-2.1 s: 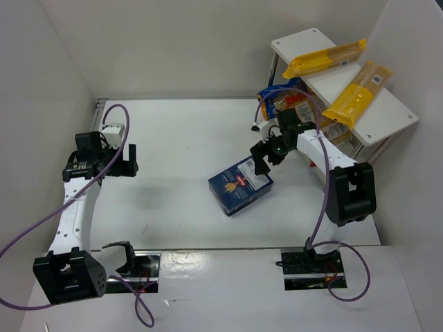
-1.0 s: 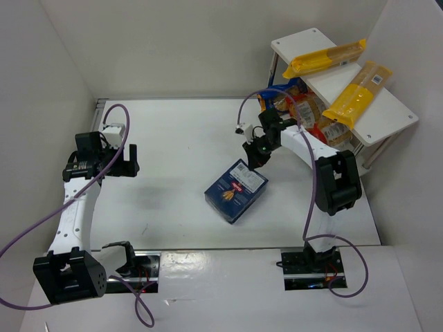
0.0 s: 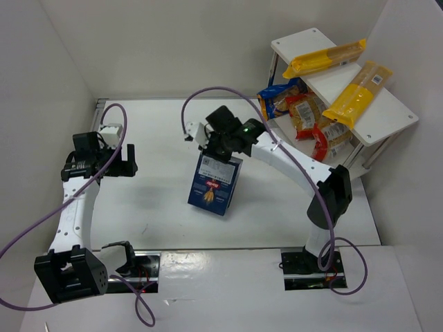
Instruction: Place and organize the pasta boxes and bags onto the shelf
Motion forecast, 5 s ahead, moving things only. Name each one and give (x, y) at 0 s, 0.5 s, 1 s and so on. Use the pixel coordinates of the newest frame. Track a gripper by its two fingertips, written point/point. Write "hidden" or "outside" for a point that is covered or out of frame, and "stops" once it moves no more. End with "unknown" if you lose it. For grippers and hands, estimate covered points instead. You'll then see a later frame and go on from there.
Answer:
blue Barilla pasta box: (215, 183) (205, 203) (212, 188) (216, 177) (219, 171) (223, 165) stops
robot's right gripper: (215, 158)/(215, 158) (205, 175)/(205, 175) (214, 157)/(214, 157) (219, 147)/(219, 147) (210, 173)/(212, 157) (212, 162)/(220, 137) (225, 157)/(234, 136) (225, 163)/(234, 143) (223, 165)/(231, 144) (219, 167)/(227, 146) (222, 175)/(230, 154)

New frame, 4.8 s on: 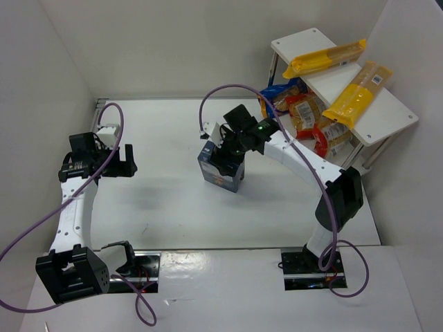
blue Barilla pasta box: (221, 166) (221, 167) (227, 164) (266, 158) (278, 138) (286, 126) (296, 118) (303, 116) (305, 117) (301, 117) (298, 112)
robot's right gripper: (221, 174)/(228, 153) (223, 171)/(227, 161) (225, 170)/(229, 159) (261, 167)/(263, 156) (270, 148)/(273, 137) (280, 136)/(284, 126) (290, 129)/(294, 119) (303, 125)/(307, 115) (304, 129)/(306, 119) (299, 128)/(301, 118) (296, 121)/(298, 112)

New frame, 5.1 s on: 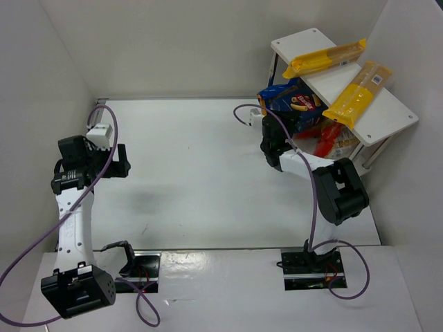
blue Barilla pasta box: (298, 111) (302, 108) (306, 109) (309, 110) (310, 111) (312, 113) (310, 114) (309, 114) (312, 114) stops
robot's right gripper: (296, 120)/(299, 110) (303, 115)/(306, 106) (308, 115)/(311, 106) (312, 116)/(314, 107) (313, 116)/(316, 107) (312, 121)/(317, 110) (306, 127)/(313, 114) (304, 129)/(310, 116) (310, 127)/(317, 114) (314, 124)/(320, 113) (307, 129)/(316, 114)

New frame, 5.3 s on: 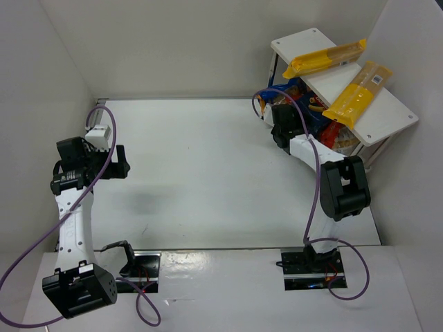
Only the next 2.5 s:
robot's right gripper: (300, 133)/(309, 117) (300, 131)/(308, 117) (272, 130)/(282, 112) (246, 187)/(251, 166) (259, 193)/(268, 174) (259, 193)/(267, 174)

